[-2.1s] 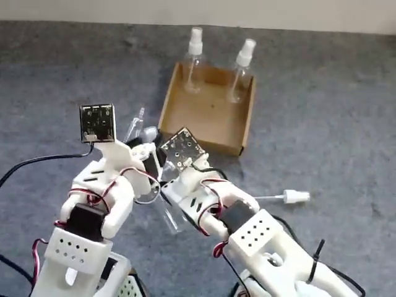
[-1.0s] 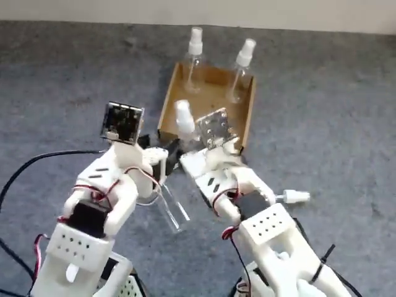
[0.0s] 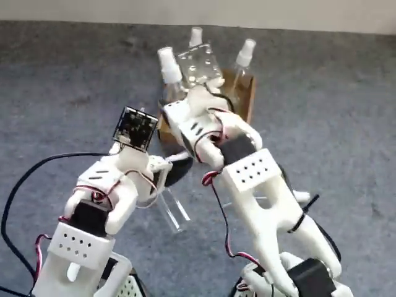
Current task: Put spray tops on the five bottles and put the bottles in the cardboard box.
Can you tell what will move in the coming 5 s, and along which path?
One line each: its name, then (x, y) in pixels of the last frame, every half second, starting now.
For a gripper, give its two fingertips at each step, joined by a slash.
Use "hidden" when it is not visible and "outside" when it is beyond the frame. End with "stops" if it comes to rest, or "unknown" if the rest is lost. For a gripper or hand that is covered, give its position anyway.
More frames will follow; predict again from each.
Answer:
clear plastic bottle: (179, 104) (180, 100) (180, 96) (181, 92) (188, 97) stops
white spray top: (170, 68) (173, 65) (176, 62) (178, 59) (188, 68) (187, 72) (186, 70) (187, 70) (188, 70) stops
left gripper: (141, 135)/(192, 159) (123, 132)/(169, 149) (105, 129)/(146, 139) (87, 126)/(123, 129) stops
right gripper: (161, 101)/(189, 90) (161, 93)/(190, 84) (161, 85)/(191, 78) (161, 76)/(192, 71) (174, 82)/(199, 78) (174, 86)/(199, 82) (173, 85)/(199, 82) (173, 85)/(199, 81) (173, 84)/(200, 81) (173, 83)/(202, 81) (174, 81)/(206, 79)

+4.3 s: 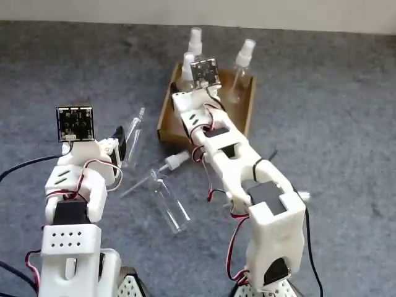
clear plastic bottle: (170, 203) (170, 203) (170, 203) (170, 203) (170, 203) (170, 203) (170, 203) (166, 204) (207, 190) (305, 185) hidden
left gripper: (86, 124)/(121, 126) (86, 124)/(121, 126) (86, 124)/(121, 126) (88, 125)/(123, 127) (90, 125)/(124, 127) (90, 125)/(124, 127) (87, 125)/(121, 127) (68, 149)/(101, 149) (75, 153)/(109, 154) (163, 162)/(187, 181) (242, 172)/(258, 196)
right gripper: (173, 84)/(200, 81) (173, 82)/(205, 80) (174, 80)/(209, 79) (175, 77)/(213, 75) (177, 65)/(217, 63) (192, 77)/(229, 69) (181, 160)/(206, 148) (157, 195)/(178, 185) (192, 184)/(213, 176) (294, 176)/(315, 180) (352, 191)/(372, 201)

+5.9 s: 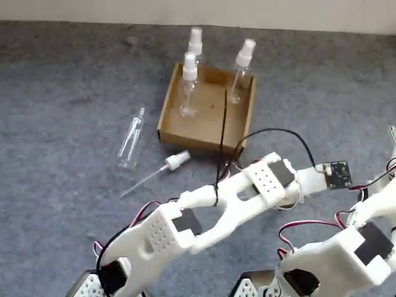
white spray top: hidden hidden hidden (84, 148) (87, 147) (86, 145) (79, 136) (90, 149) (100, 163) (108, 173) (108, 173)
left gripper: (283, 187)/(289, 200) (239, 157)/(248, 166) (154, 148)/(165, 154) (82, 149)/(95, 151) (84, 147)/(98, 149) (83, 145)/(98, 147) (76, 135)/(88, 137) (87, 140)/(100, 142) (98, 145)/(112, 146) (107, 148)/(121, 150) (107, 148)/(121, 150)
right gripper: (361, 196)/(380, 207) (356, 193)/(375, 203) (325, 178)/(348, 185) (298, 162)/(324, 166) (302, 159)/(329, 165) (303, 162)/(330, 167) (303, 168)/(332, 171) (304, 165)/(333, 169) (304, 162)/(333, 167) (304, 161)/(333, 165) (299, 166)/(330, 169)

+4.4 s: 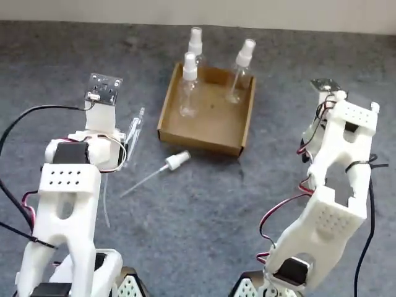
clear plastic bottle: (318, 165) (317, 165) (317, 160) (319, 140) hidden (318, 161) (318, 160) (319, 156) (321, 154) (324, 152) hidden
white spray top: (108, 173) (108, 173) (108, 173) (108, 174) (108, 175) (108, 176) (108, 176) (108, 176) (108, 176) (108, 176) (102, 158)
left gripper: (107, 148)/(121, 150) (107, 148)/(121, 150) (107, 148)/(121, 150) (107, 149)/(121, 150) (108, 150)/(122, 152) (108, 151)/(122, 153) (108, 152)/(123, 153) (108, 152)/(123, 153) (108, 152)/(123, 153) (108, 152)/(123, 153) (98, 136)/(116, 135)
right gripper: (304, 160)/(334, 165) (300, 165)/(330, 168) (298, 161)/(328, 164) (301, 134)/(329, 137) (300, 153)/(328, 156) (303, 151)/(330, 155) (304, 144)/(332, 150) (307, 145)/(335, 150) (309, 148)/(335, 153) (311, 147)/(337, 153) (264, 132)/(291, 131)

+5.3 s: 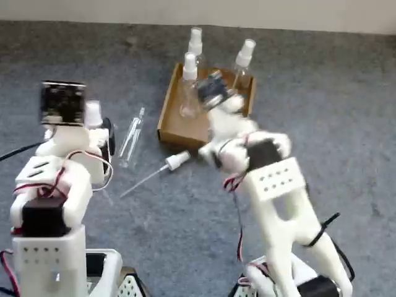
clear plastic bottle: hidden (181, 194) (179, 196) (176, 196) (176, 195) (177, 194) (176, 182) (174, 170) (181, 172) (187, 174) (191, 175)
white spray top: (95, 135) (88, 127) (96, 136) (107, 141) (103, 138) (102, 137) (125, 140) (147, 142) (155, 145) (163, 147) (168, 148)
left gripper: (85, 121)/(106, 118) (65, 118)/(92, 106) (76, 127)/(101, 115) (90, 133)/(114, 122) (84, 131)/(110, 120) (81, 132)/(107, 120) (106, 134)/(133, 127) (132, 136)/(159, 133) (128, 137)/(156, 135) (124, 138)/(153, 136) (121, 132)/(149, 131)
right gripper: (205, 158)/(230, 147) (158, 187)/(181, 172) (156, 190)/(178, 175) (154, 191)/(176, 175) (154, 191)/(176, 175) (157, 192)/(178, 175) (158, 182)/(180, 165) (159, 172)/(181, 156) (160, 168)/(183, 153) (160, 164)/(185, 149) (160, 161)/(186, 147)

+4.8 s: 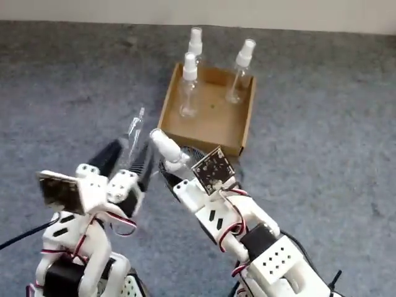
clear plastic bottle: (191, 175) (191, 175) (192, 164) (194, 153) (191, 133) (175, 96) (184, 116) (209, 119) (228, 113) (229, 114) (231, 113)
white spray top: (168, 148) (168, 148) (172, 135) (175, 122) (174, 100) (158, 59) (170, 84) (202, 94) (226, 90) (230, 91) (232, 88)
left gripper: (122, 138)/(152, 137) (119, 123)/(146, 121) (121, 126)/(152, 127) (123, 130)/(158, 133) (127, 134)/(167, 141) (138, 135)/(187, 150) (138, 134)/(187, 151) (136, 132)/(186, 148) (133, 129)/(184, 144) stops
right gripper: (160, 161)/(186, 147) (160, 161)/(186, 147) (164, 152)/(190, 138) (167, 142)/(195, 129) (166, 124)/(196, 111) (150, 90)/(181, 77) (160, 115)/(190, 100) (186, 111)/(217, 102) (210, 94)/(239, 93) (215, 98)/(242, 97) (218, 96)/(244, 95)

